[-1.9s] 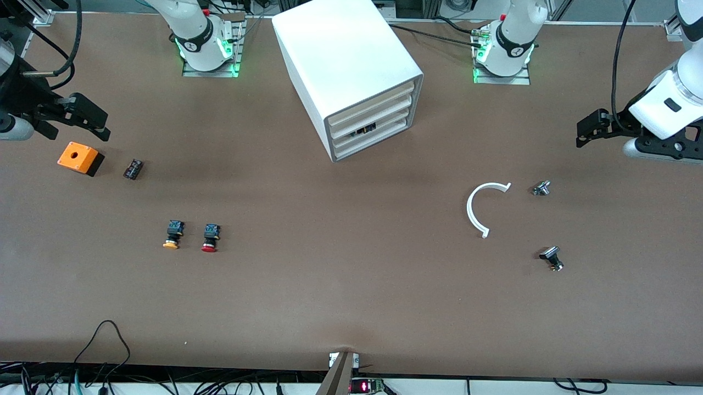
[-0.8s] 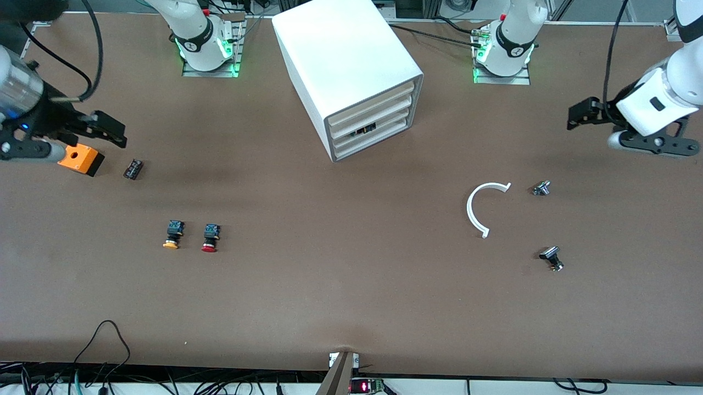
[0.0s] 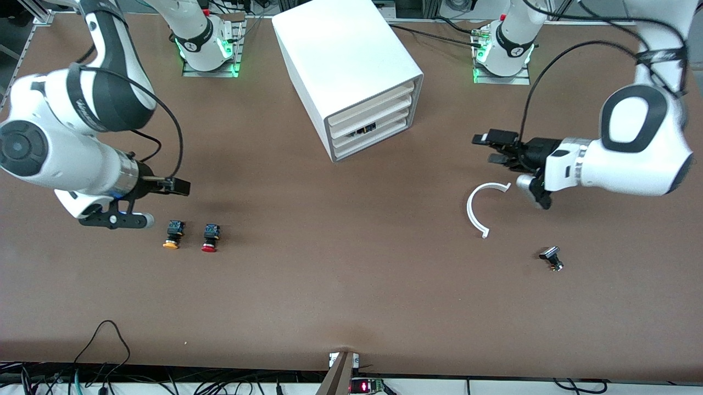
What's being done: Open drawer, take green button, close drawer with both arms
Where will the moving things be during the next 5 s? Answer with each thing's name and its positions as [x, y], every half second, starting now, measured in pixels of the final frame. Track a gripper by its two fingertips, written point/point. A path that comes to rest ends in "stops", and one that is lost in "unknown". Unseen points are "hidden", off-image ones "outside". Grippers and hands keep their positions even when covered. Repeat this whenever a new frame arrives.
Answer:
white bottom drawer: [358, 109] [358, 109] [358, 109] [358, 109] [358, 109] [358, 109] [358, 109] [362, 114] [374, 134] [380, 143] [380, 144]
green push button: [364, 131] [364, 131] [364, 131] [364, 131] [364, 131] [364, 131] [364, 131] [368, 137] [381, 157] [388, 168] [388, 168]
robot's left gripper: [473, 139]/[488, 157] [430, 140]/[434, 153] [401, 136]/[403, 149] [389, 132]/[390, 144] [383, 123]/[383, 133] [378, 120]/[379, 130] [376, 123]/[376, 125] [382, 134]/[383, 136] [396, 153]/[396, 156] [403, 162]/[404, 166] [418, 166]/[420, 180]
robot's right gripper: [148, 189]/[185, 192] [187, 198]/[220, 206] [223, 193]/[253, 205] [249, 187]/[276, 203] [268, 187]/[294, 204] [276, 191]/[301, 210] [282, 195]/[307, 215] [292, 201]/[316, 224] [325, 198]/[347, 222] [364, 176]/[385, 199] [381, 158]/[402, 180]

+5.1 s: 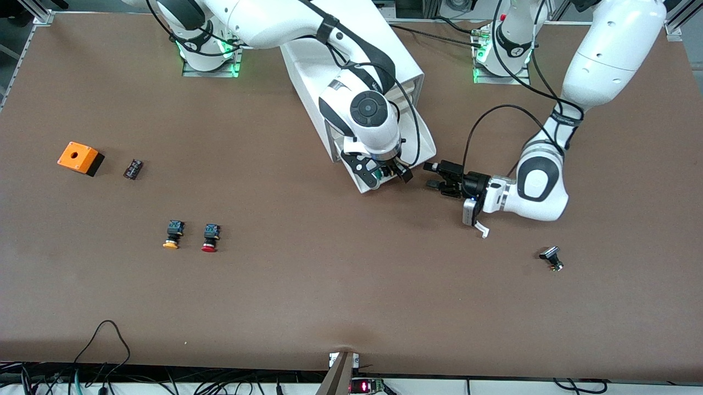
white bottom drawer: [380, 144] [380, 144] [380, 144] [380, 144] [380, 144] [380, 144] [380, 144] [373, 132] [361, 114] [358, 109] [358, 109]
green push button: [388, 168] [388, 168] [387, 167] [377, 171] [327, 200] [271, 224] [251, 229] stops
robot's left gripper: [423, 166]/[426, 181] [451, 169]/[459, 184] [476, 167]/[492, 181] [474, 174]/[501, 180] [438, 191]/[470, 182] [406, 195]/[433, 184] [397, 192]/[422, 180] [377, 174]/[403, 164] [363, 152]/[389, 143] [357, 142]/[382, 133] [356, 148]/[381, 138]
robot's right gripper: [382, 155]/[402, 176] [382, 155]/[398, 172] [385, 162]/[394, 170] [383, 165]/[392, 174] [326, 185]/[340, 190] [258, 215]/[272, 217] [245, 222]/[257, 223] [238, 223]/[257, 224] [199, 226]/[230, 228] [148, 228]/[184, 228] [104, 192]/[144, 195]

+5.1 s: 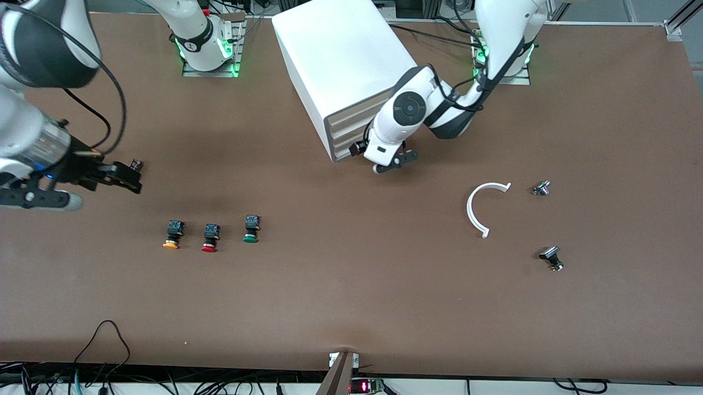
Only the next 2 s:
robot's left gripper: [358, 152]/[383, 142] [398, 173]/[429, 165] [451, 184]/[489, 185] [532, 169]/[576, 174] [583, 146]/[628, 150]
robot's right gripper: [95, 186]/[136, 189] [56, 140]/[100, 143] [54, 118]/[99, 123] stops

